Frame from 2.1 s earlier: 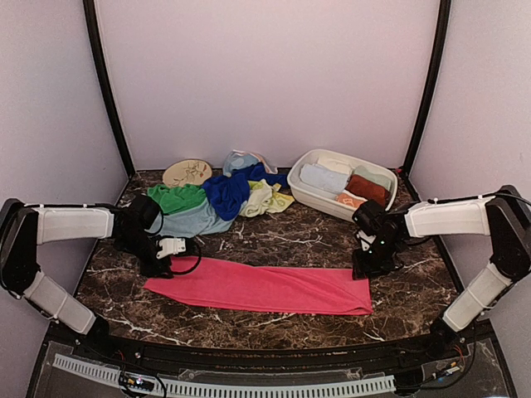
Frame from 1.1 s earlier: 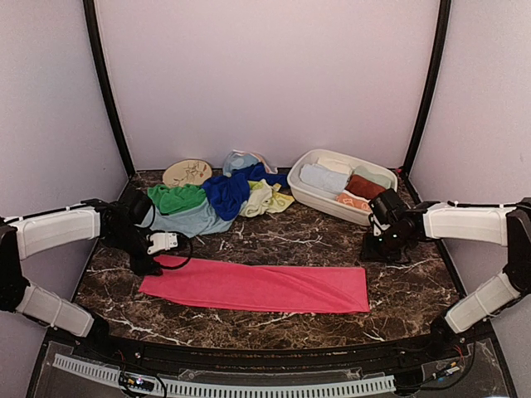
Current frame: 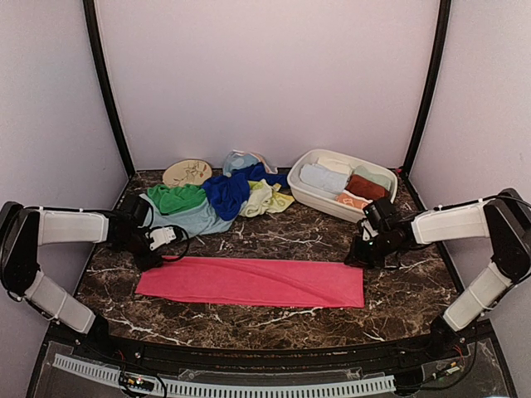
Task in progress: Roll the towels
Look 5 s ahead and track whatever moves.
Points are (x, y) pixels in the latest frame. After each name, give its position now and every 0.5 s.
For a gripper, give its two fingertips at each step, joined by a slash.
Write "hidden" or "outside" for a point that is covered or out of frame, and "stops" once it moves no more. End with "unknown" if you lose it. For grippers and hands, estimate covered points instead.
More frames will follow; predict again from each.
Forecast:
pink towel: (250, 281) (250, 281) (250, 281) (250, 281) (251, 281) (251, 280) (271, 282) (293, 281) (301, 276) (288, 278) (274, 280)
robot's left gripper: (154, 247)/(161, 264) (171, 248)/(176, 274) (164, 283)/(165, 301) (157, 278)/(156, 295) (163, 271)/(164, 284) (157, 269)/(159, 280) (157, 273)/(158, 284) (176, 266)/(177, 290) (161, 232)/(168, 260) (157, 237)/(165, 261) (155, 237)/(163, 260)
robot's right gripper: (346, 261)/(352, 263) (349, 248)/(359, 250) (350, 261)/(358, 262) (353, 256)/(362, 258) (353, 258)/(370, 261) (342, 264)/(355, 266) (350, 268)/(351, 268) (389, 249)/(390, 249) (388, 231)/(389, 231) (323, 244)/(323, 244) (255, 256)/(256, 256)

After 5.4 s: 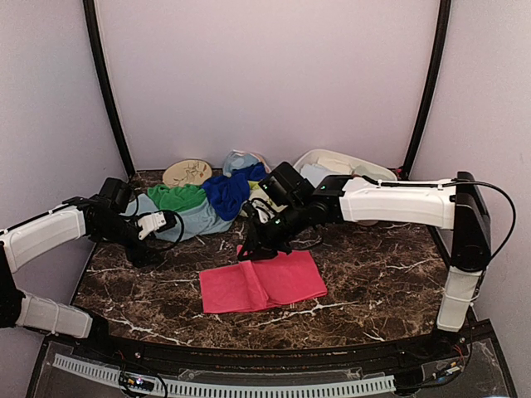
pink towel: (264, 282) (261, 282) (260, 283) (247, 281) (243, 280) (243, 280) (243, 281) (244, 281) (249, 287) (251, 293) (251, 296)
robot's left gripper: (154, 238)/(162, 261) (154, 240)/(162, 262) (154, 240)/(162, 262) (154, 242)/(162, 264) (157, 236)/(165, 257) (187, 249)/(191, 263) (192, 275)/(192, 285) (189, 239)/(193, 264) (208, 275)/(208, 285) (204, 282)/(204, 290) (189, 261)/(189, 273)
robot's right gripper: (240, 259)/(240, 260) (224, 260)/(225, 260) (213, 272)/(216, 273) (197, 258)/(201, 260) (193, 260)/(219, 271) (312, 187)/(340, 195) (283, 248)/(285, 248) (272, 263)/(272, 263) (290, 276)/(290, 276) (294, 295)/(294, 295) (293, 297)/(294, 297)

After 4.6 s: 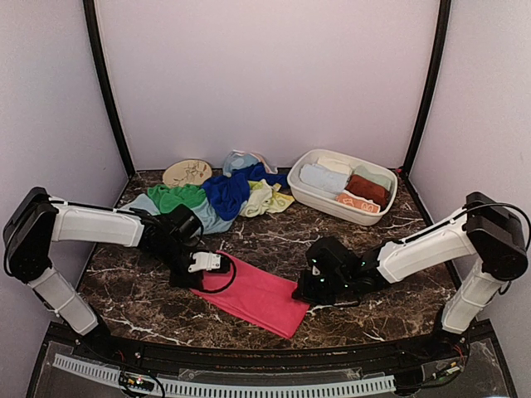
pink towel: (251, 294) (251, 296) (252, 296) (252, 291) (256, 278) (266, 269) (274, 262) (274, 262) (273, 260) (270, 258) (267, 258)
robot's left gripper: (200, 277)/(200, 287) (196, 257)/(197, 270) (171, 231)/(178, 252) (156, 213)/(170, 242) (162, 230)/(173, 258) (168, 227)/(177, 256) (221, 267)/(215, 300) (255, 294)/(251, 309) (256, 302)/(255, 305) (239, 290)/(237, 305) (222, 255)/(221, 278)
robot's right gripper: (294, 296)/(294, 296) (293, 300)/(293, 300) (263, 278)/(265, 278) (222, 290)/(223, 290) (259, 251)/(259, 251) (264, 238)/(266, 239) (283, 191)/(312, 202) (331, 213)/(357, 212) (319, 237)/(341, 226) (297, 282)/(314, 256) (275, 313)/(280, 283)

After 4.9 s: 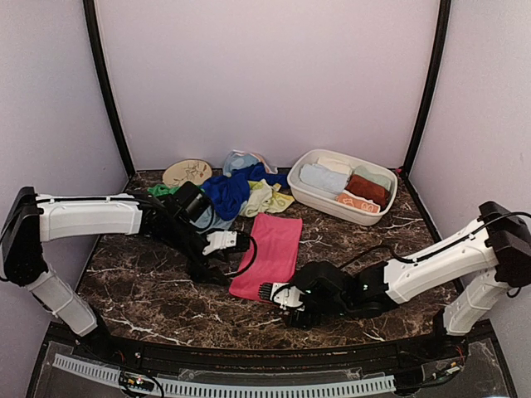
pink towel: (267, 258) (267, 258) (266, 261) (265, 262) (266, 264) (266, 264) (266, 265) (263, 273) stops
robot's left gripper: (229, 262)/(226, 285) (208, 265)/(205, 288) (216, 268)/(211, 295) (237, 286)/(228, 312) (245, 286)/(239, 304) (246, 286)/(245, 288) (244, 293)/(244, 294) (237, 303)/(236, 304) stops
robot's right gripper: (281, 315)/(288, 284) (267, 306)/(268, 295) (265, 299)/(265, 298) (263, 300)/(264, 300) (265, 297)/(266, 297) (268, 298)/(270, 298) (280, 278)/(296, 266) (312, 257)/(339, 239) (281, 325)/(288, 298) (254, 326)/(256, 312) (256, 314)/(257, 309)

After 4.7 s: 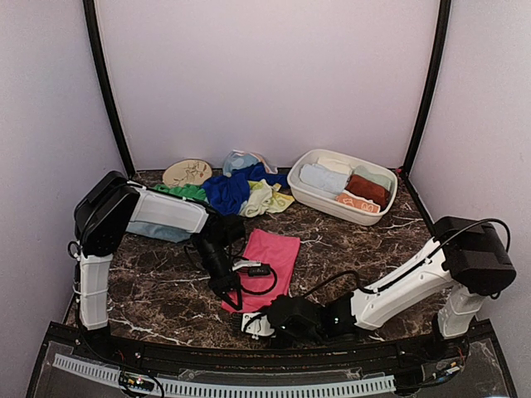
pink towel: (263, 276) (265, 270) (265, 268) (265, 267) (265, 267) (265, 267) (265, 267) (265, 266) (261, 268) (252, 274) (251, 273)
robot's left gripper: (239, 307)/(239, 308) (237, 298)/(237, 304) (215, 282)/(213, 299) (240, 289)/(231, 311) (248, 286)/(240, 306) (249, 287)/(241, 308) (248, 283)/(241, 304) (244, 288)/(242, 293) (237, 293)/(236, 295) (230, 303)/(229, 305) (230, 303)/(230, 303)
robot's right gripper: (253, 324)/(255, 313) (258, 307)/(259, 306) (266, 302)/(266, 302) (267, 301)/(268, 301) (268, 301)/(269, 301) (269, 301)/(269, 301) (268, 301)/(269, 301) (269, 298)/(270, 298) (282, 281)/(294, 279) (324, 232)/(353, 224) (277, 316)/(281, 285)

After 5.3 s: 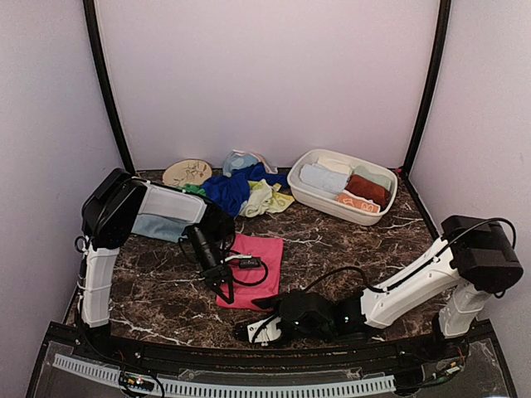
pink towel: (251, 273) (251, 272) (250, 270) (250, 268) (251, 265) (252, 266) (253, 266) (248, 271) (241, 278) stops
robot's left gripper: (230, 303)/(230, 303) (230, 302)/(229, 303) (220, 293)/(218, 300) (198, 267)/(196, 282) (226, 276)/(221, 295) (237, 275)/(232, 293) (240, 283)/(236, 293) (234, 286)/(234, 288) (228, 300)/(228, 302) stops
robot's right gripper: (256, 322)/(253, 301) (251, 313)/(250, 297) (249, 302)/(250, 298) (252, 292)/(253, 290) (250, 291)/(251, 290) (251, 291)/(252, 291) (251, 292)/(252, 291) (264, 283)/(275, 274) (312, 226)/(341, 213) (275, 315)/(280, 282) (245, 315)/(244, 295)

